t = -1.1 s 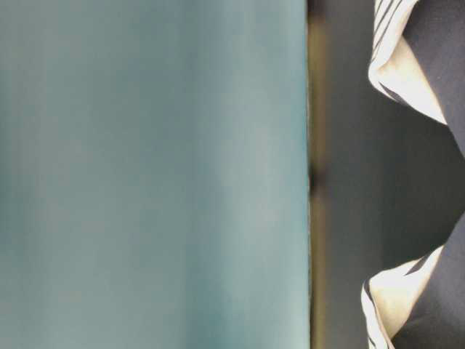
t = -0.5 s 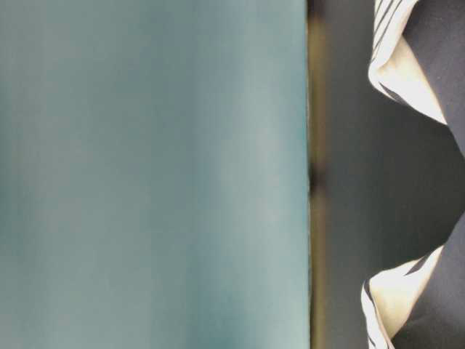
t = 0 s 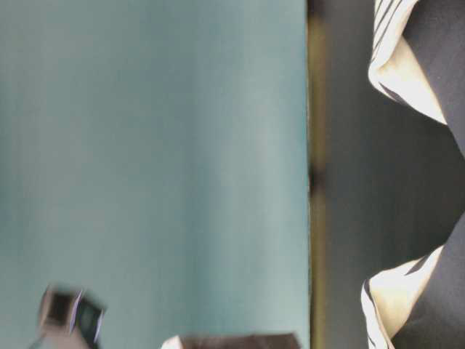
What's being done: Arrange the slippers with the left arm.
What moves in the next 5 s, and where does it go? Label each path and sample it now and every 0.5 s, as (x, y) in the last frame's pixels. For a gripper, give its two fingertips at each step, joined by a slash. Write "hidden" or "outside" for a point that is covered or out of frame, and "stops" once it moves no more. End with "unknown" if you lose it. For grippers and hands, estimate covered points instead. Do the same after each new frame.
navy slipper with striped strap: (427, 305) (427, 306) (427, 307) (420, 308) (401, 298) (393, 272) (405, 252) (415, 249) (418, 244) stops
black robot gripper: outside (372, 324)/(365, 313) (396, 334)/(391, 328) (375, 330)/(371, 325) (333, 302)/(330, 298) (318, 264)/(315, 261) (341, 248)/(338, 244) (364, 246)/(355, 241) (387, 234)/(353, 216) (382, 117)/(327, 89) (386, 50)/(337, 32)

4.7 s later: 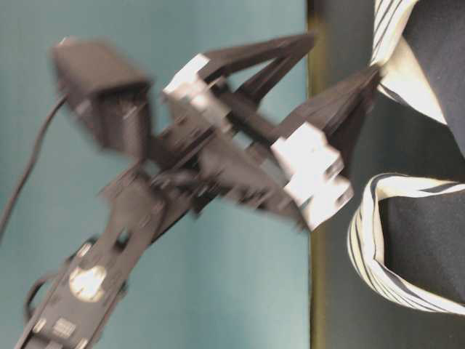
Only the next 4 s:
navy slipper with striped strap: (429, 57) (428, 53) (412, 50) (346, 67) (329, 119) (346, 109) (394, 113) (420, 111) (420, 111)
black robot gripper: (380, 70)/(316, 39) (389, 37)/(351, 27) (381, 16)/(367, 21) (315, 58)/(312, 55) (310, 129)/(306, 126) (322, 126)/(318, 122) (354, 127)/(350, 124) (384, 113)/(366, 115) (371, 109)/(352, 110)

